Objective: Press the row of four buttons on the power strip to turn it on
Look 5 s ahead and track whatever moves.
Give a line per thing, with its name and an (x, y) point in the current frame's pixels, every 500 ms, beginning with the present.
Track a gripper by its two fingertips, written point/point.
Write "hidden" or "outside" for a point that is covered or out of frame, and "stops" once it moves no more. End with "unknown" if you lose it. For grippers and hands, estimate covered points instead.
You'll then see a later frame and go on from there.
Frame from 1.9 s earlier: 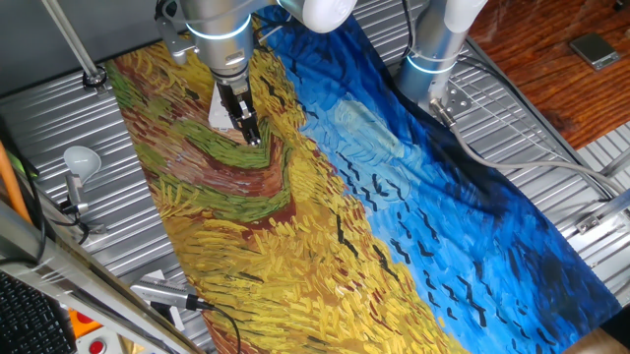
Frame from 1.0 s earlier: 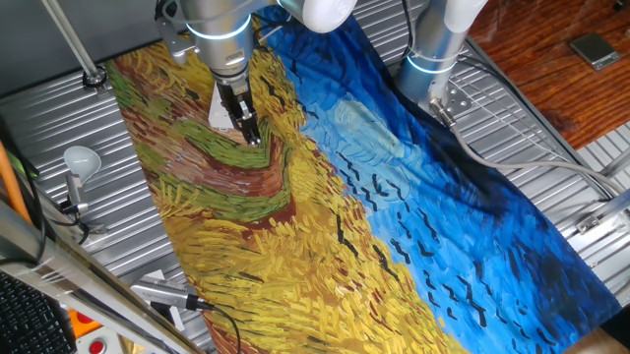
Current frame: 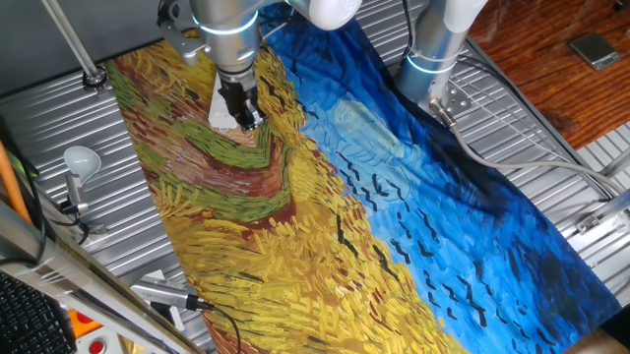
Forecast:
robot gripper: (244, 129)/(256, 130) (247, 121)/(263, 122) (250, 108)/(268, 105) (249, 101)/(269, 101) (247, 93)/(270, 96) (245, 86)/(270, 91) (237, 80)/(267, 84) (234, 77)/(266, 80) (233, 69)/(267, 72) stops

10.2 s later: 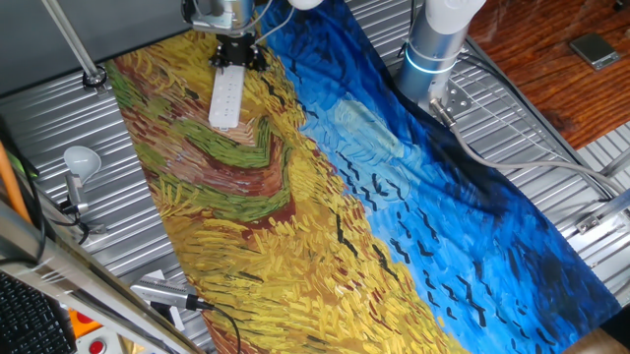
robot gripper: (222, 73)/(258, 74) (225, 63)/(261, 63) (229, 65)/(265, 66) (222, 69)/(258, 70) (215, 77)/(251, 78) (217, 85)/(253, 86) (222, 85)/(258, 86) stops

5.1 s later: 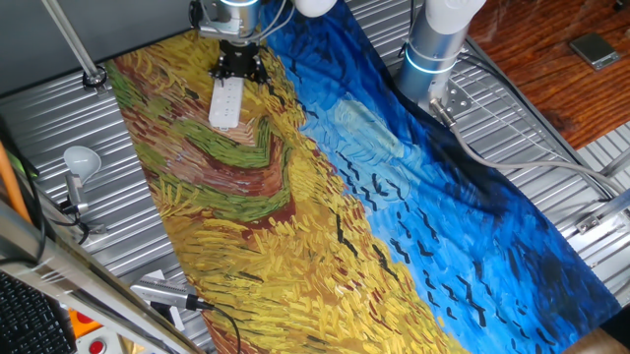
robot gripper: (222, 87)/(258, 87) (221, 87)/(257, 88) (221, 88)/(257, 88) (222, 88)/(257, 88) (222, 86)/(257, 87) (222, 79)/(258, 81) (222, 72)/(259, 74) (222, 75)/(259, 77) (220, 84)/(255, 85) (217, 93)/(250, 94) (217, 96)/(252, 97)

